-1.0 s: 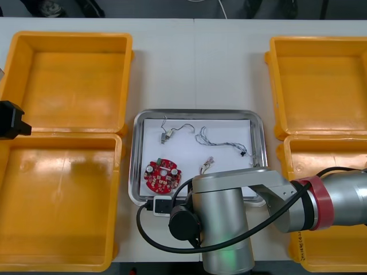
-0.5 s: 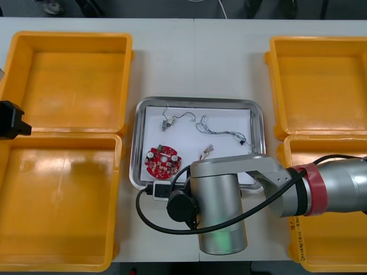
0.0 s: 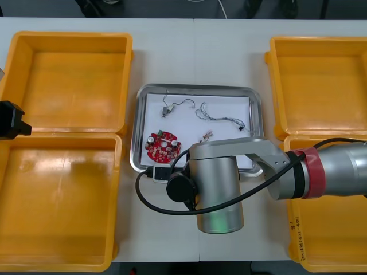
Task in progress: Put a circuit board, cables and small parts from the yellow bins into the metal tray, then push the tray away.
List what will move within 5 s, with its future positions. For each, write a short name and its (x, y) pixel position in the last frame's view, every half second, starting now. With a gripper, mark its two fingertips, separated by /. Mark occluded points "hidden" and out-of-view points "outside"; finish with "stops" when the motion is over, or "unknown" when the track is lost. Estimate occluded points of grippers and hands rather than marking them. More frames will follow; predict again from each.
metal tray: (197, 129) (196, 117) (193, 105) (194, 93) (195, 84) (193, 75) (195, 71) (196, 67) (196, 68) stops
red circuit board: (163, 147) (162, 134) (159, 121) (161, 109) (163, 98) (160, 92) (163, 87) stops
small part with thin wires: (175, 105) (174, 93) (171, 82) (172, 71) (175, 62) (170, 57) (173, 52) (175, 49) stops
gray cable bundle: (220, 118) (218, 106) (214, 95) (214, 84) (216, 75) (212, 66) (214, 62) (216, 60) (216, 60) stops
multicolored cable: (225, 147) (223, 134) (220, 121) (221, 108) (222, 98) (220, 88) (221, 84) (222, 81) (222, 82) (222, 85) (222, 85)
robot's right gripper: (195, 176)/(195, 171) (193, 160)/(193, 155) (190, 149)/(190, 144) (190, 135)/(191, 130) (193, 123)/(193, 119) (191, 116)/(191, 111) (192, 110)/(192, 105) (192, 108)/(193, 100) (195, 116)/(197, 99) (198, 122)/(200, 104) (195, 125)/(198, 105)

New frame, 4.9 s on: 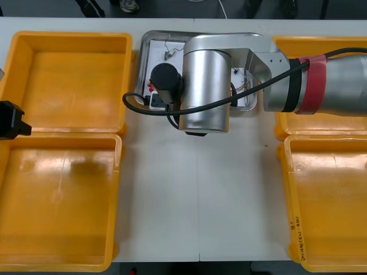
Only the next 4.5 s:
robot's right gripper: (195, 124)/(198, 105) (203, 137)/(208, 116) (228, 133)/(244, 117) (285, 108)/(305, 105) (331, 109)/(353, 112) (347, 129)/outside (348, 146)/outside (359, 153)/outside (361, 155)/outside (362, 156)/outside

